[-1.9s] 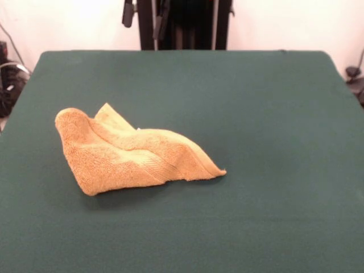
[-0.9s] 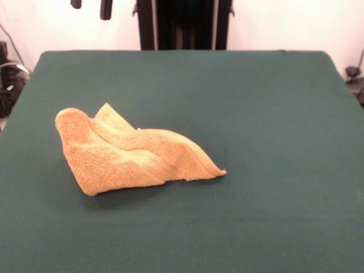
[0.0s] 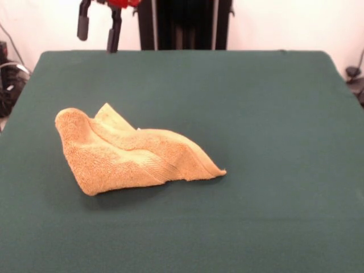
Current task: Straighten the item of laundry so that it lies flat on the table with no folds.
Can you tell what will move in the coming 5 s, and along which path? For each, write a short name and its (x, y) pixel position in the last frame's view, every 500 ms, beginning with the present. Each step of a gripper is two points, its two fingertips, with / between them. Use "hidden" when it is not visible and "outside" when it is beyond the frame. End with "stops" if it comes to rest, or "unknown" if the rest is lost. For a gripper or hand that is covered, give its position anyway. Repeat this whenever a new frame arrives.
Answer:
gripper: (109, 49)/(89, 40) (115, 75)/(95, 66) (136, 98)/(116, 89) (144, 113)/(125, 105) (139, 118)/(122, 109) (126, 107)/(108, 97) (115, 107)/(98, 97) (111, 121)/(95, 111) (113, 124)/(97, 114) (111, 122)/(106, 119) (111, 121)/(111, 121)

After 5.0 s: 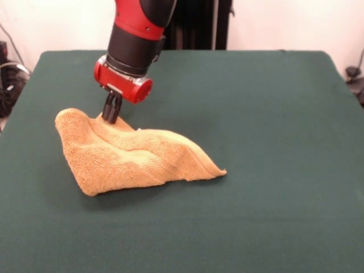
gripper: (111, 121)/(111, 121) (105, 118)/(105, 118) (109, 121)/(92, 111) (107, 122)/(91, 111) (114, 127)/(100, 116) (126, 128)/(111, 117) (130, 124)/(116, 113) (129, 125)/(115, 114) (126, 128)/(112, 117) (126, 128)/(112, 117) (123, 118)/(110, 107)

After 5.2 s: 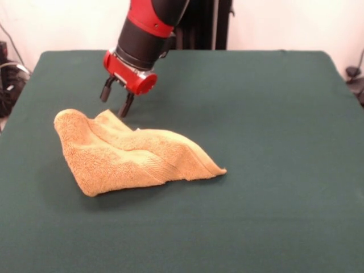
orange towel: (129, 156) (129, 156) (129, 156) (129, 156) (129, 156) (129, 156) (129, 156) (126, 159) (122, 163) stops
gripper: (120, 114)/(108, 103) (118, 111)/(105, 100) (112, 111)/(100, 100) (111, 114)/(99, 102) (112, 114)/(100, 102) (110, 117)/(98, 105) (109, 118)/(96, 106) (99, 124)/(85, 111) (81, 122)/(64, 107) (71, 124)/(53, 109) (71, 128)/(54, 114)

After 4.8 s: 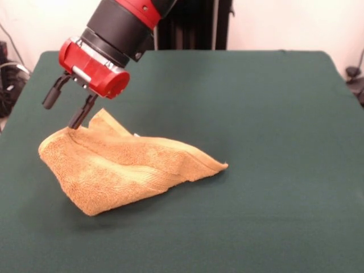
gripper: (69, 124)/(51, 109) (76, 130)/(59, 116) (76, 128)/(60, 114) (78, 136)/(60, 122) (88, 153)/(71, 140) (94, 159)/(78, 147) (104, 147)/(87, 134) (113, 138)/(96, 125) (94, 136)/(79, 122) (91, 136)/(77, 122) (95, 140)/(81, 127)

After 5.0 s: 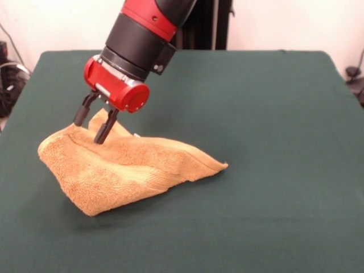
orange towel: (121, 163) (121, 163) (121, 163) (121, 163) (121, 163) (121, 164) (121, 164) (120, 164) (120, 164) (118, 166) (117, 170)
gripper: (94, 139)/(80, 126) (101, 141)/(87, 127) (99, 130)/(86, 117) (88, 129)/(77, 116) (78, 137)/(68, 124) (85, 137)/(74, 124) (88, 133)/(76, 119) (85, 132)/(73, 119) (77, 139)/(66, 125) (73, 146)/(61, 133) (76, 149)/(63, 136)

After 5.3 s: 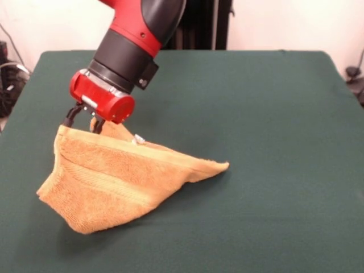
orange towel: (117, 173) (120, 176) (121, 179) (123, 185) (125, 187) (123, 188) (125, 195) (144, 207) stops
gripper: (82, 153)/(67, 141) (99, 171)/(82, 161) (108, 191)/(90, 182) (112, 191)/(92, 182) (128, 175)/(108, 165) (129, 165)/(108, 154) (80, 204)/(50, 192) (78, 210)/(47, 198) (88, 218)/(63, 206) (125, 177)/(105, 166) (107, 162)/(86, 150)

